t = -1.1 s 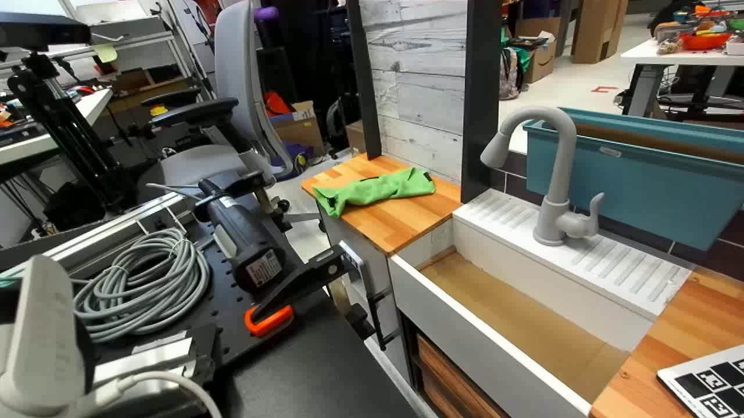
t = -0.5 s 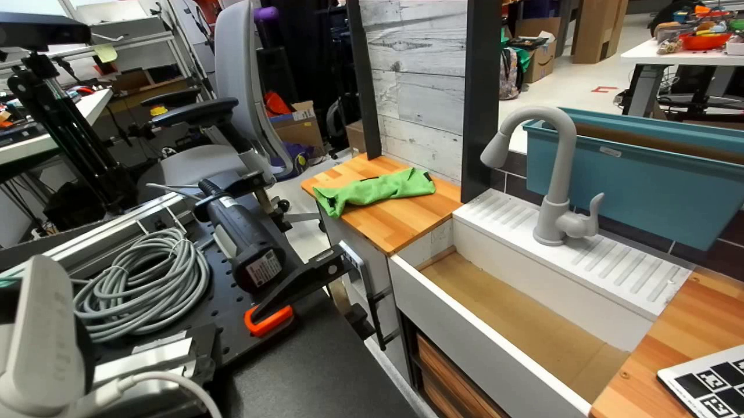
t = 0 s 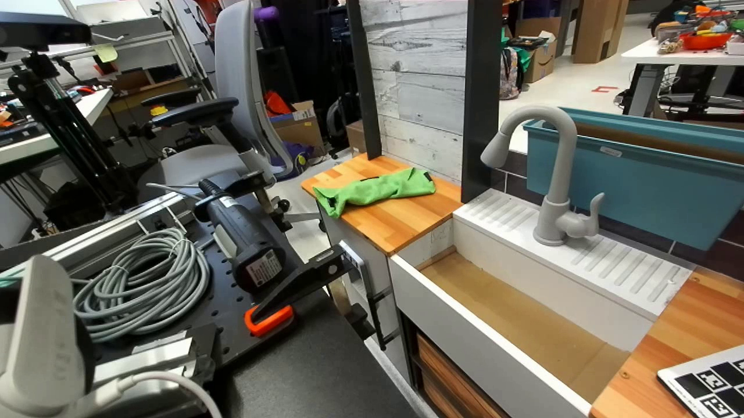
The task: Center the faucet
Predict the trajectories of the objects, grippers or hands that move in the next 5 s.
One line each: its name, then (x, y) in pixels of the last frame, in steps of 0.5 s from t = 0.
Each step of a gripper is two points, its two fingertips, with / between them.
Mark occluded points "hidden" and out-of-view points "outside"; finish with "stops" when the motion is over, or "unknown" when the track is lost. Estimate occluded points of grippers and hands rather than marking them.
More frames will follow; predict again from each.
gripper: outside (441, 45)/(439, 12) (511, 112)/(518, 74) (521, 140)/(531, 106) (501, 145)/(504, 132) (504, 145)/(505, 136) (508, 147)/(506, 140) (515, 153)/(511, 145) (521, 163)/(511, 154) (527, 166)/(515, 158) (543, 172)/(518, 159)

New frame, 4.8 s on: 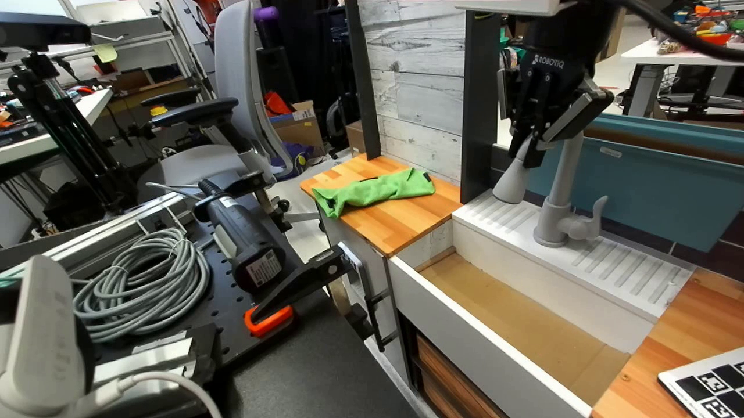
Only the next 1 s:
gripper: (532, 168)/(517, 159) (564, 180)/(519, 158) (566, 182)/(512, 155)

